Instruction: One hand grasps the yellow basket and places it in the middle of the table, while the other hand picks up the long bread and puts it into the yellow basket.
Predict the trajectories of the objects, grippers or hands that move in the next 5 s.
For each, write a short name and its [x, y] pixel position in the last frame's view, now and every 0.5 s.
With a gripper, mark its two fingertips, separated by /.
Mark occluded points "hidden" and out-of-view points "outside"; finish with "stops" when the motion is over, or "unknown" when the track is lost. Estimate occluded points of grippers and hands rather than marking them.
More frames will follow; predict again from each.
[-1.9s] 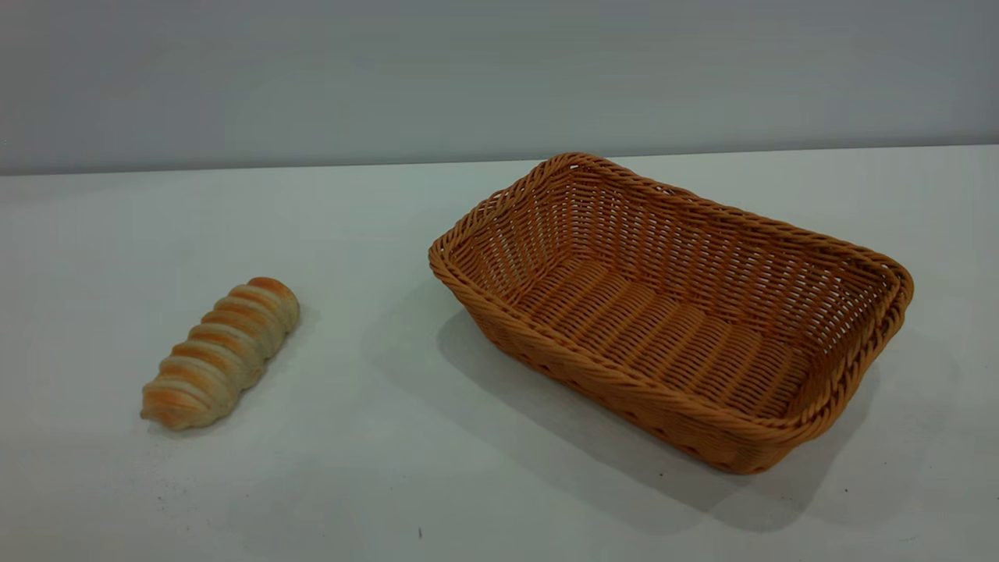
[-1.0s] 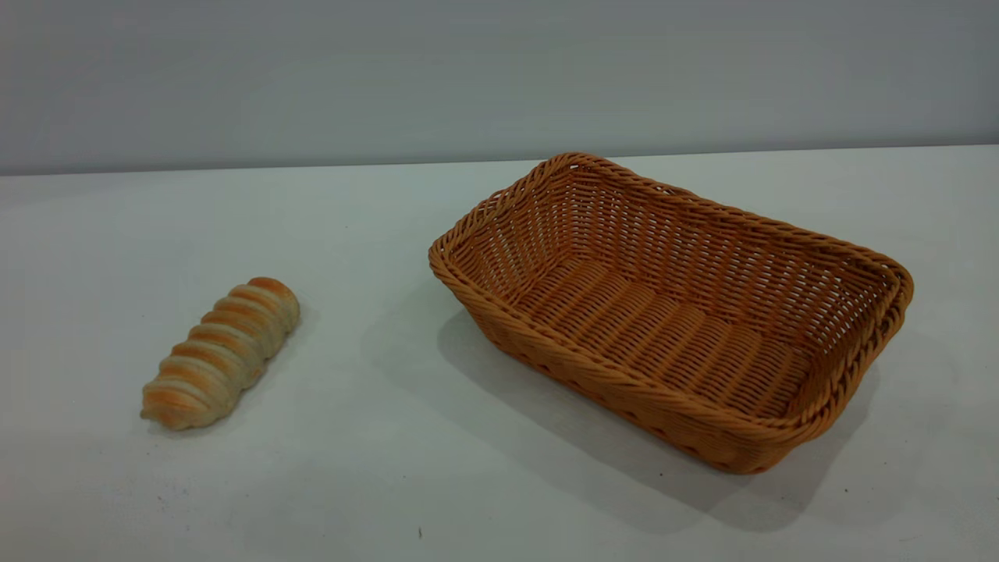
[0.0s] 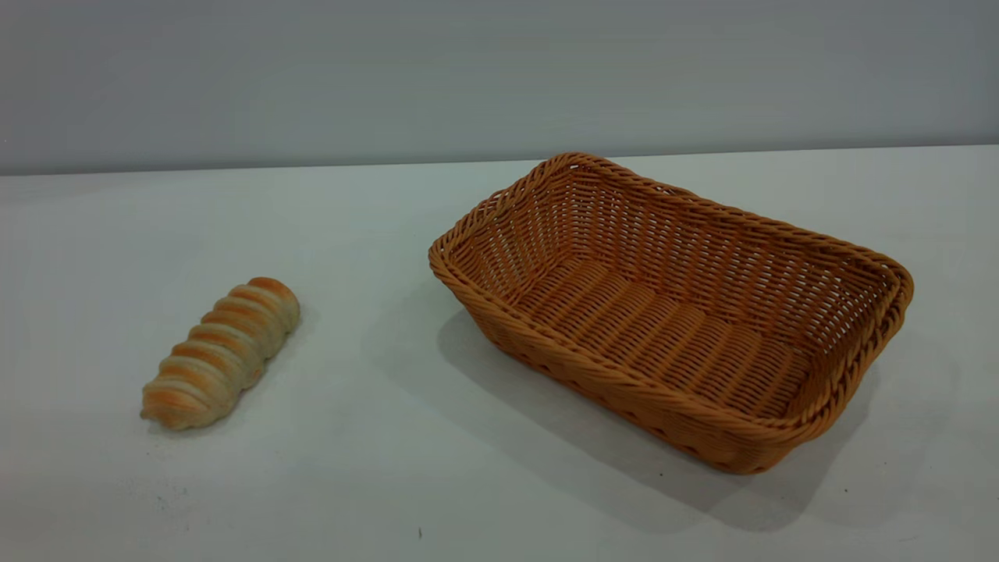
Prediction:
yellow-brown wicker basket: [671, 312] [671, 312] [671, 312] [671, 312] [671, 312] [614, 307] [497, 246] [487, 308] [489, 318] stops
robot's left gripper: outside outside outside outside outside outside outside outside outside outside outside/[37, 243]
robot's right gripper: outside outside outside [862, 305]/[938, 333] [796, 339]/[862, 370] [792, 344]/[805, 351] [663, 270]/[674, 276] [638, 281]/[666, 289] [699, 205]/[751, 224] [886, 147]/[941, 145] outside

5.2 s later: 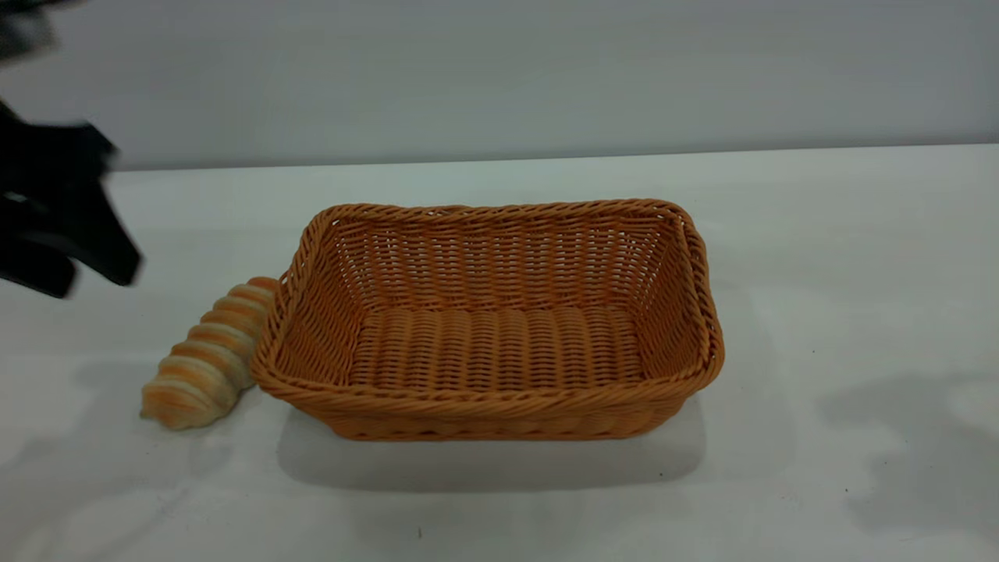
long ridged bread: [220, 353] [220, 353] [219, 353] [215, 271] [370, 228] [457, 272] [522, 344] stops
robot's left gripper: [77, 281]/[142, 269] [209, 355]/[252, 349] [217, 378]/[221, 377] [172, 212]/[176, 211] [380, 211]/[384, 210] [297, 195]/[351, 186] outside outside outside outside outside

